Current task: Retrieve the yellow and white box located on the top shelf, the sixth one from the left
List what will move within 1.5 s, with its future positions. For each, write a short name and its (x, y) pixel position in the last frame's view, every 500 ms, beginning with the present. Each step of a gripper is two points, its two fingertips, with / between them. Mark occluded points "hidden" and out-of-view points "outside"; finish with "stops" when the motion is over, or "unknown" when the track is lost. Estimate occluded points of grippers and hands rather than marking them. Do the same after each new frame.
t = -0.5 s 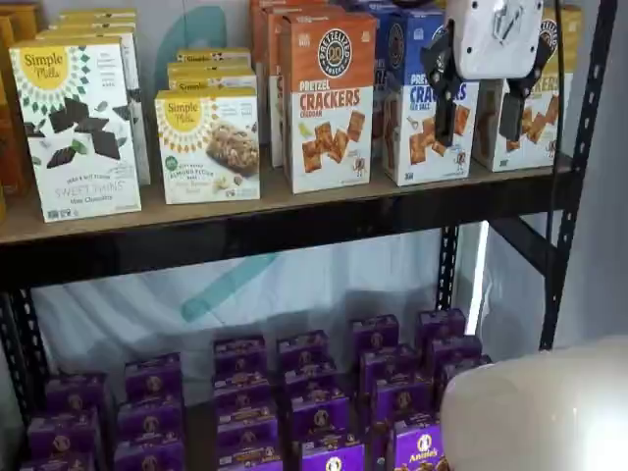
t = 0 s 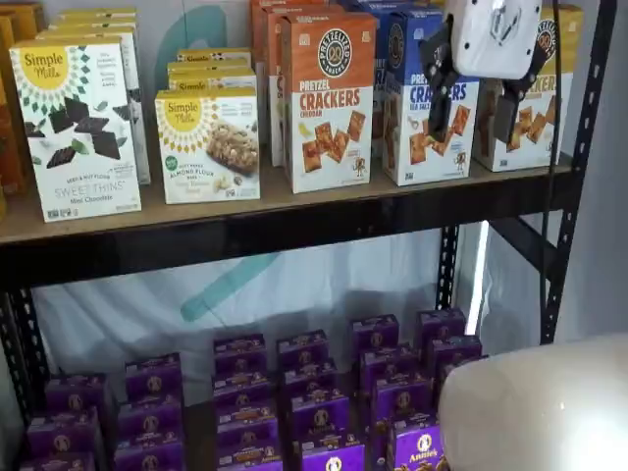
white gripper with black fingers: (438, 139)/(503, 142) (464, 134)/(525, 126) (495, 121)/(549, 107) (508, 110)/(555, 96)

